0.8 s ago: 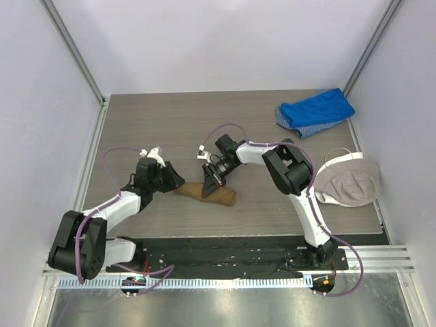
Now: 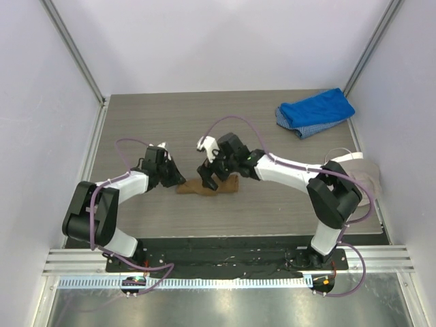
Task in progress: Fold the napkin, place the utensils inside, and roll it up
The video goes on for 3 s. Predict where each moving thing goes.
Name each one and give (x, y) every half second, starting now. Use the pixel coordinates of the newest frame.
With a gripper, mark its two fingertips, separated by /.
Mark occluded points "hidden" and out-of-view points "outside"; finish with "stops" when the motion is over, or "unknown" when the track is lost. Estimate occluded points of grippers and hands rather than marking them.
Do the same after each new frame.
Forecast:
rolled brown napkin: (208, 186) (208, 187) (209, 189) (210, 189) (220, 178) (232, 165) (232, 165)
robot's left gripper: (185, 181)/(185, 181) (185, 181)/(186, 181) (187, 179)/(187, 179) (187, 179)/(189, 178) (169, 167)/(186, 159) (154, 162)/(174, 152) (135, 158)/(157, 151)
robot's right gripper: (204, 185)/(214, 168) (204, 188)/(213, 169) (206, 194)/(214, 175) (209, 192)/(216, 179) (221, 176)/(228, 172) (226, 166)/(240, 163) (226, 153)/(244, 149)

